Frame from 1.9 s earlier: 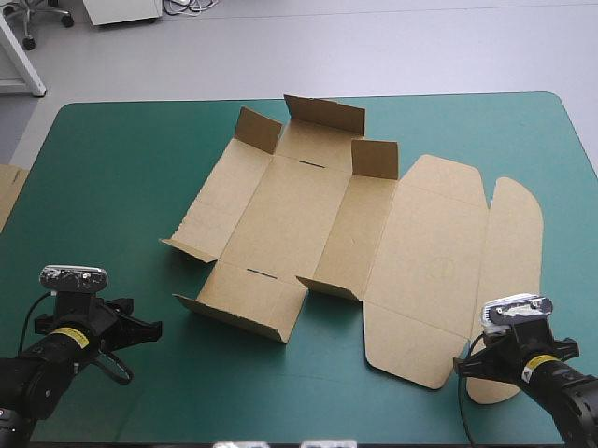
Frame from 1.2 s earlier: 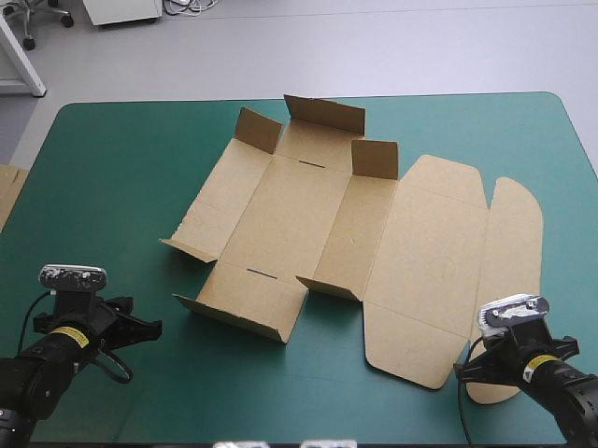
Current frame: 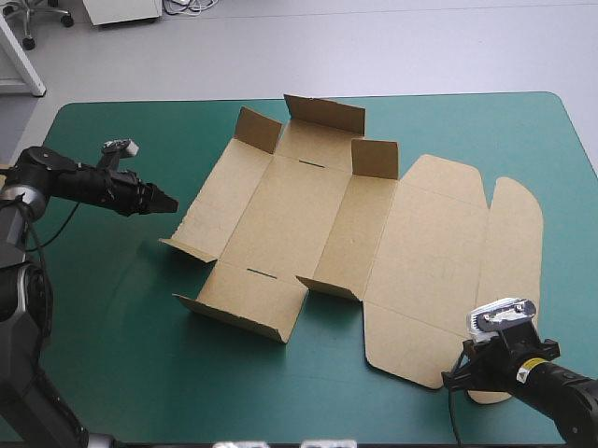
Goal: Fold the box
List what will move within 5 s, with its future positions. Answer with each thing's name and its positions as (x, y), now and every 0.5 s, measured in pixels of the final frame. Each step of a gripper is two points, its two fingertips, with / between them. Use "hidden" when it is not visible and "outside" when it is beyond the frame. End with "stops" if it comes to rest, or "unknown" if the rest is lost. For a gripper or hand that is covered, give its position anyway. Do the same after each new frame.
brown cardboard box: (360, 245) (360, 245) (360, 245) (360, 245) (387, 255) (397, 266) (379, 269) (364, 272) (361, 279) (360, 286) (371, 295)
left gripper: (176, 202)/(176, 209) (182, 193)/(181, 200) (199, 200)/(195, 207) (209, 203)/(206, 209) (238, 211)/(234, 215) (242, 213)/(238, 217) (244, 197)/(240, 201) (254, 183)/(251, 188) (285, 178)/(282, 182) (315, 175)/(313, 179) (339, 191)/(338, 197)
right gripper: (465, 346)/(473, 344) (465, 346)/(473, 344) (465, 346)/(473, 344) (465, 346)/(473, 344) (466, 345)/(474, 344) (466, 345)/(474, 343) (468, 329)/(475, 327) (478, 311)/(486, 309) (508, 294)/(515, 292) (535, 279)/(542, 277) (536, 287)/(543, 285)

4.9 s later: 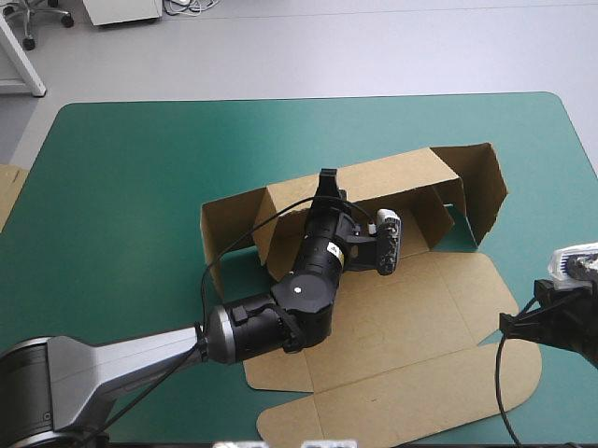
brown cardboard box: (371, 295) (373, 298) (352, 301) (352, 301) (352, 301) (352, 301) (351, 301) (345, 303) stops
left gripper: (338, 191)/(338, 197) (341, 191)/(339, 197) (323, 198)/(321, 204) (322, 200)/(320, 205) (320, 201)/(319, 206) (320, 202)/(318, 207) (319, 202)/(317, 207) (313, 200)/(311, 205) stops
right gripper: (535, 286)/(543, 284) (537, 296)/(545, 295) (529, 291)/(537, 289) (508, 214)/(514, 212) (489, 150)/(494, 146) (478, 145)/(484, 142) (474, 151)/(479, 147) (473, 188)/(478, 185) (457, 210)/(462, 206) (444, 216)/(449, 213) (429, 218)/(433, 215)

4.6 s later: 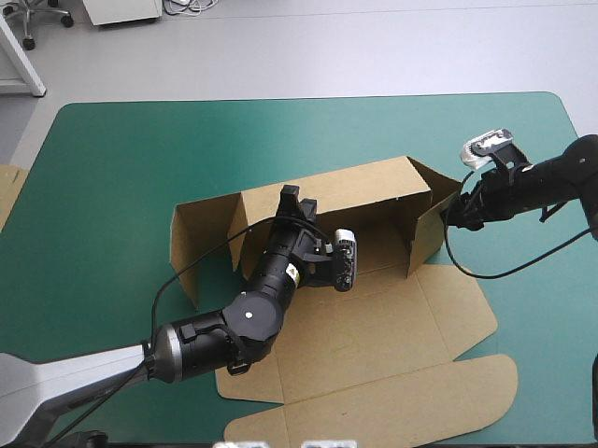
right gripper: (442, 217)/(447, 215) (425, 218)/(430, 215) (409, 218)/(413, 215) (404, 213)/(408, 209) (407, 203)/(411, 200) (406, 216)/(411, 213) (404, 238)/(409, 235) (403, 240)/(408, 236) (433, 208)/(438, 204) (449, 178)/(454, 174) (449, 151)/(454, 148)

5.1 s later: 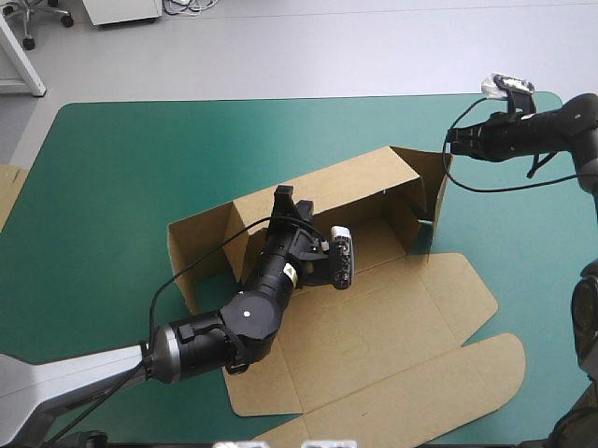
brown cardboard box: (344, 300) (344, 300) (344, 300) (344, 300) (344, 300) (344, 300) (345, 299) (343, 297) (335, 293) (328, 289) (327, 288)
left gripper: (306, 203)/(304, 208) (306, 203)/(304, 208) (306, 203)/(304, 208) (306, 203)/(304, 208) (306, 203)/(304, 208) (306, 203)/(304, 208) (307, 203)/(305, 208) (307, 202)/(305, 208) (303, 197)/(301, 207) (299, 192)/(296, 206) (215, 175)/(226, 200)
right gripper: (449, 147)/(454, 144) (443, 175)/(447, 171) (436, 202)/(440, 197) (426, 222)/(430, 217) (410, 229)/(414, 225) (396, 233)/(399, 230) (392, 219)/(399, 215) (388, 207)/(404, 200) (383, 208)/(397, 202) (378, 208)/(390, 203) (377, 209)/(388, 204)

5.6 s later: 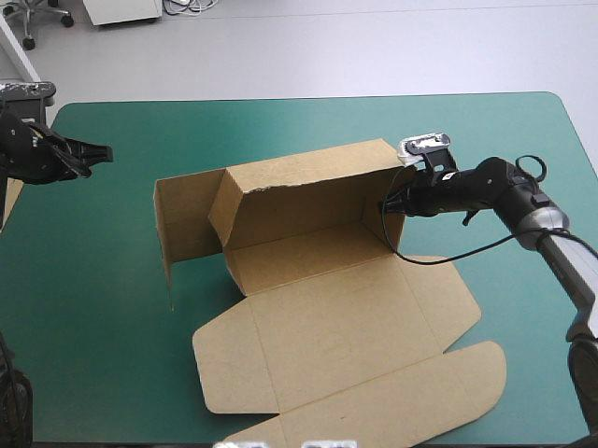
brown cardboard box: (328, 294) (342, 294) (341, 291) (348, 286) (350, 280) (349, 276) (348, 272) (347, 267) (345, 257) (342, 247) (347, 215)
left gripper: (75, 159)/(89, 174) (93, 181)/(105, 197) (99, 184)/(111, 199) (103, 185)/(114, 199) (104, 181)/(115, 195) (104, 181)/(115, 194) (105, 181)/(116, 195) (105, 182)/(116, 196) (104, 183)/(115, 197) (102, 185)/(113, 199) (97, 182)/(103, 194)
right gripper: (378, 207)/(390, 203) (423, 198)/(431, 197) (423, 196)/(431, 195) (414, 191)/(423, 190) (413, 187)/(422, 186) (409, 184)/(422, 183) (403, 181)/(420, 179) (399, 176)/(418, 174) (399, 166)/(413, 164) (399, 156)/(408, 154) (416, 123)/(425, 121)

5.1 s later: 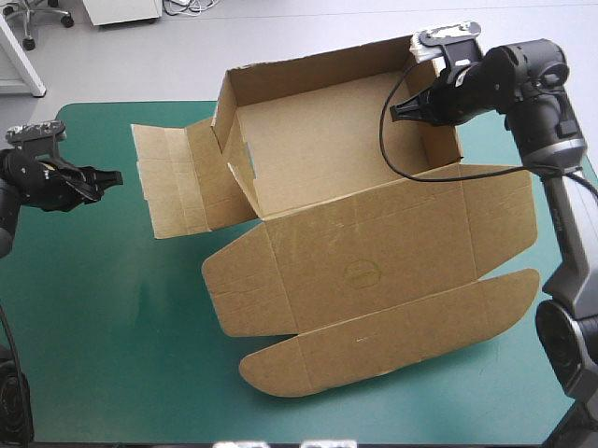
brown cardboard box: (348, 210) (348, 200) (343, 199) (345, 200) (349, 203) (354, 206) (358, 210) (360, 210) (336, 219) (311, 238) (312, 248)
left gripper: (96, 182)/(102, 193) (166, 182)/(167, 188) (184, 159)/(185, 164) (204, 148)/(205, 153) (217, 142)/(218, 148) (221, 136)/(222, 142) (225, 130)/(226, 137) (239, 127)/(240, 134) (241, 132)/(239, 138) (230, 155)/(222, 162) (224, 181)/(212, 188)
right gripper: (419, 118)/(428, 116) (433, 112)/(442, 110) (431, 112)/(440, 110) (428, 114)/(437, 112) (425, 116)/(434, 114) (423, 117)/(432, 115) (420, 118)/(430, 116) (420, 118)/(429, 116) (401, 129)/(410, 127) (377, 146)/(386, 144) (370, 154)/(379, 152)

